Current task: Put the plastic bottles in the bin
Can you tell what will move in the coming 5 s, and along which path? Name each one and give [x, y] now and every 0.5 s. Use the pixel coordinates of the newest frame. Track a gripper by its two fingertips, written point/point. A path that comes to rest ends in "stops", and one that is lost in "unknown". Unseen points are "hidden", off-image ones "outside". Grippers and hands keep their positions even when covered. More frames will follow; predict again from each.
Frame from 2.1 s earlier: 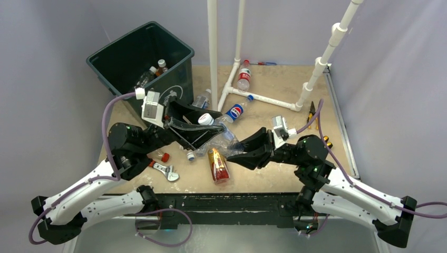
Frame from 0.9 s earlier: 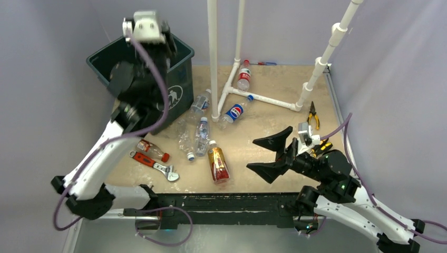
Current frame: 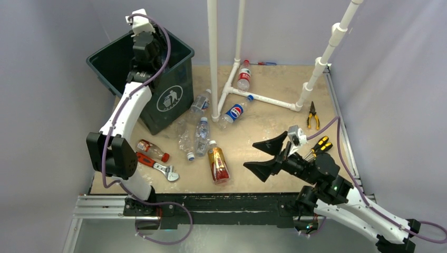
large clear bottle with white cap: [161, 53] [143, 82] stops
gold and red labelled bottle: [219, 164] [219, 164] [219, 164] [219, 164] [219, 164] [219, 164] [219, 164] [218, 164] [222, 161] [237, 157] [238, 161]
robot's left gripper: [146, 37]/[158, 33] [117, 42]/[142, 29] [126, 80]/[149, 70] [149, 105]/[171, 103] [162, 107]/[182, 107] [207, 120]/[229, 131] [192, 141]/[211, 147] [191, 152]/[208, 153] [190, 151]/[207, 151] [205, 136]/[219, 146] [226, 132]/[235, 144]
robot's right gripper: [244, 162]/[252, 144] [247, 151]/[259, 138] [238, 143]/[254, 139] [241, 138]/[257, 139] [229, 143]/[246, 142] [221, 152]/[236, 147] [217, 162]/[232, 155] [211, 171]/[224, 163] [220, 169]/[230, 162] [236, 169]/[241, 156] [237, 174]/[239, 160]

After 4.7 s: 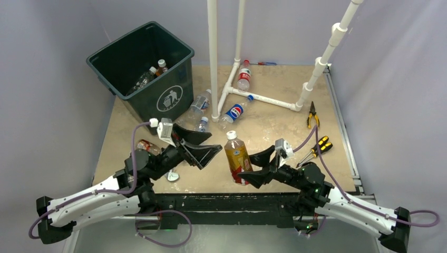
gold and red labelled bottle: [238, 159] [238, 162] [237, 163] [234, 153] [228, 151] [216, 140] [168, 74] [156, 51] [169, 50] [170, 58] [161, 68]
robot's left gripper: [212, 133]/[222, 146] [232, 136]/[238, 144] [235, 137]/[238, 142] [233, 129]/[237, 135] [233, 129]/[237, 136] [217, 119]/[222, 125] [145, 47]/[157, 49] [132, 19]/[142, 17] [154, 26]/[163, 24] [125, 36]/[151, 24] [161, 95]/[183, 90]
robot's right gripper: [237, 172]/[241, 159] [237, 175]/[239, 161] [237, 176]/[239, 161] [232, 174]/[236, 154] [225, 169]/[230, 149] [227, 165]/[233, 145] [235, 168]/[239, 147] [234, 177]/[237, 158] [235, 181]/[239, 164] [236, 171]/[244, 157] [236, 137]/[253, 136]

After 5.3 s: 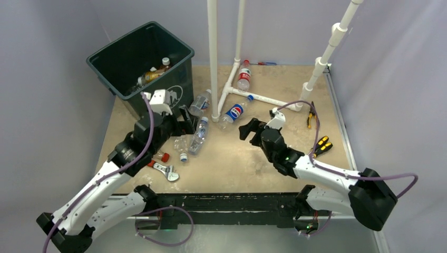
Pepsi bottle with blue cap: [235, 112] [235, 112] [235, 112] [235, 112] [237, 116] [241, 133] [238, 149] [234, 153] [235, 154] [236, 155] [224, 141]
robot's left gripper: [177, 117]/[198, 117] [180, 132]/[199, 132] [176, 131]/[194, 132] [175, 136]/[193, 136] [176, 139]/[194, 138] [180, 137]/[199, 136] [211, 119]/[222, 128] [224, 118]/[230, 129] [232, 123]/[235, 131] [236, 128]/[238, 132] [220, 117]/[223, 123]
robot's right gripper: [240, 127]/[257, 131] [229, 113]/[243, 123] [228, 112]/[241, 123] [227, 110]/[238, 120] [228, 113]/[235, 119] [232, 139]/[239, 136] [234, 162]/[238, 154] [233, 165]/[236, 156] [233, 166]/[236, 157] [233, 168]/[236, 157] [233, 172]/[238, 153]

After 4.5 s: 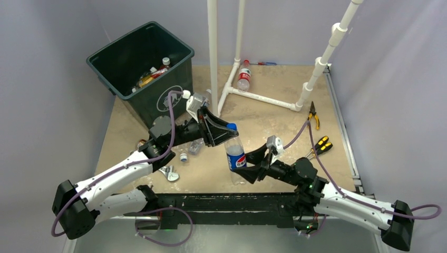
gold and red labelled bottle: [149, 78] [149, 78] [149, 78] hidden hidden [149, 78] [149, 78] [149, 78] hidden hidden [147, 87]
Pepsi bottle with blue cap: [236, 155] [223, 140] [188, 105] [178, 74] [168, 57] [151, 45] [158, 49] [162, 56] hidden hidden [161, 68]
robot's left gripper: [236, 128]/[238, 132] [218, 116]/[222, 121] [172, 82]/[179, 85] [161, 48]/[172, 49] [151, 23]/[163, 23] [123, 9]/[133, 6] [145, 24]/[152, 22] [156, 48]/[162, 46] [155, 60]/[161, 58] [151, 69]/[166, 64] [121, 70]/[145, 60]
robot's right gripper: [233, 168]/[236, 156] [234, 171]/[239, 153] [258, 161]/[264, 144] [250, 155]/[260, 144] [246, 158]/[257, 147] [239, 161]/[251, 150] [237, 162]/[249, 151] [237, 161]/[248, 150] [239, 150]/[252, 141] [240, 133]/[258, 133] [247, 103]/[267, 108]

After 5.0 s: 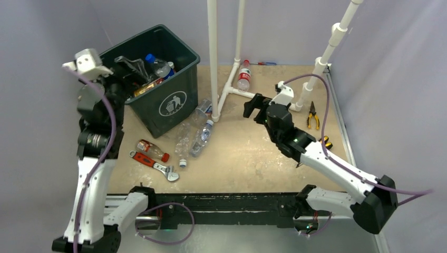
large red-label bottle with red cap: [244, 75] [244, 75] [244, 75] [244, 75] [244, 75] [246, 63] [259, 77] [257, 111] [247, 133] [247, 133] [244, 135]
robot's left gripper: [116, 70]/[141, 60] [131, 87]/[152, 80] [141, 98]/[162, 94] [145, 103]/[166, 99] [145, 103]/[166, 99] [146, 104]/[165, 99] [150, 98]/[166, 94] [184, 98]/[188, 108] [215, 111]/[216, 125] [224, 106]/[226, 121] [225, 103]/[226, 121]
robot's right gripper: [246, 103]/[266, 108] [242, 81]/[260, 87] [239, 78]/[255, 85] [239, 78]/[255, 84] [240, 83]/[249, 86] [244, 67]/[254, 70] [252, 95]/[262, 95] [256, 151]/[259, 139] [248, 153]/[250, 140] [249, 155]/[250, 141] [244, 157]/[244, 145]

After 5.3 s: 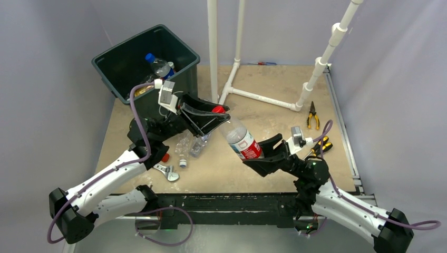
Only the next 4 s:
large red-label bottle with red cap: [240, 136] [237, 134] [210, 113] [161, 64] [137, 53] [124, 56] [129, 62] [141, 70] [146, 72]
robot's left gripper: [229, 108]/[229, 114] [230, 106]/[231, 113] [204, 88]/[208, 95] [132, 31]/[144, 32] [142, 19]/[152, 18] [111, 31]/[120, 29] [128, 50]/[136, 48] [115, 52]/[140, 42] [104, 76]/[127, 61]
robot's right gripper: [243, 159]/[242, 147] [240, 161]/[239, 144] [244, 157]/[246, 136] [250, 153]/[257, 136] [245, 151]/[254, 137] [247, 153]/[256, 139] [249, 153]/[258, 139] [249, 152]/[259, 139] [242, 150]/[254, 141]

